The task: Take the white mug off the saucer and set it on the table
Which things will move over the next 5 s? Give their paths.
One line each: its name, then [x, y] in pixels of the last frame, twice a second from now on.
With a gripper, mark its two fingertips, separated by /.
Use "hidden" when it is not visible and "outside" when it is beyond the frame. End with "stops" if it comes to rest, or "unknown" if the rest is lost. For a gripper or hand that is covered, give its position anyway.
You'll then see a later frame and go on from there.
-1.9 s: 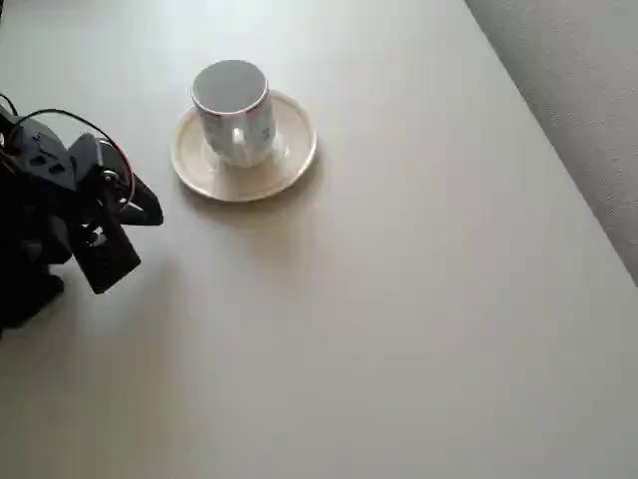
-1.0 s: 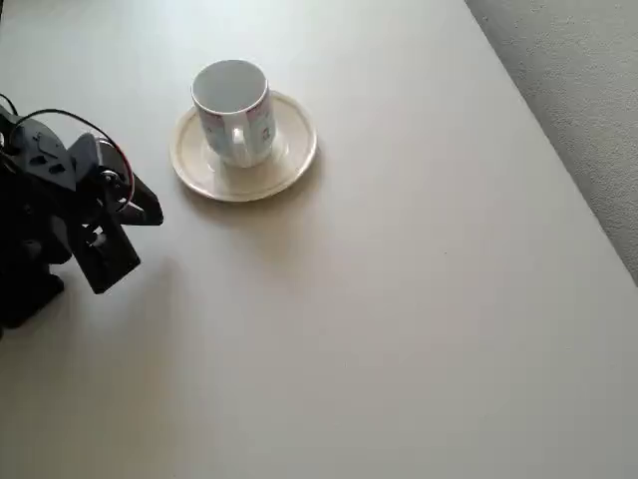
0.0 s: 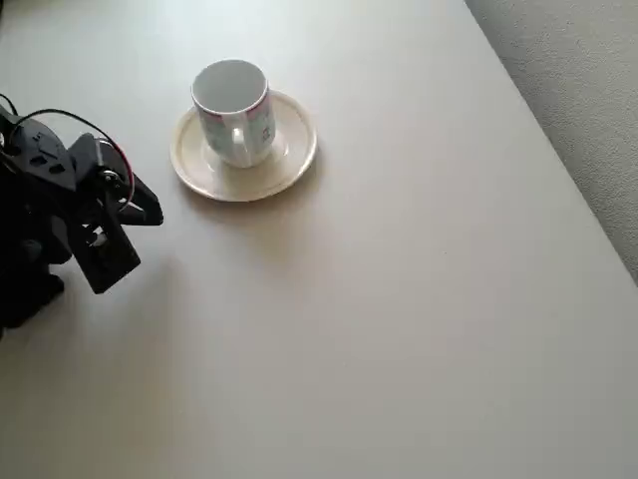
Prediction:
white patterned mug: [234, 113] [234, 113] [234, 113] [234, 113] [235, 114] [240, 118] [232, 112] [236, 111] [252, 236] [258, 253] [261, 249]
black robot gripper: [162, 220]/[159, 224] [169, 162]/[153, 191] [188, 116]/[159, 152] [224, 114]/[191, 136] [235, 138]/[209, 159] [230, 149]/[218, 159] [212, 133]/[203, 139] [208, 131]/[199, 138] [227, 253]/[218, 259] [239, 277]/[227, 285] [203, 194]/[187, 209]

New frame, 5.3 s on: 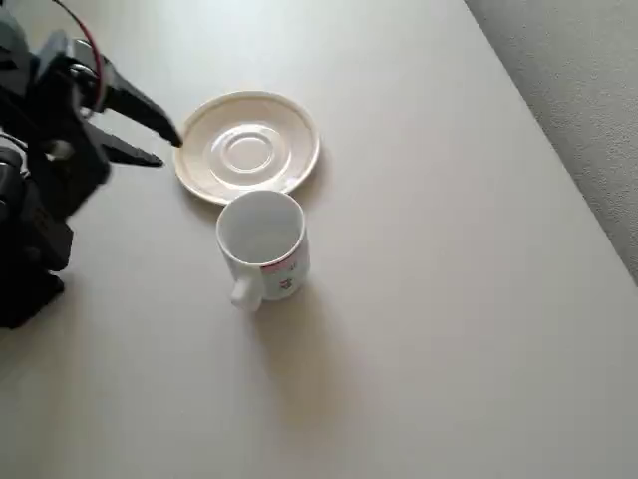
black robot gripper: [181, 145]/[163, 164] [157, 201]/[154, 206] [164, 220]/[161, 225] stops

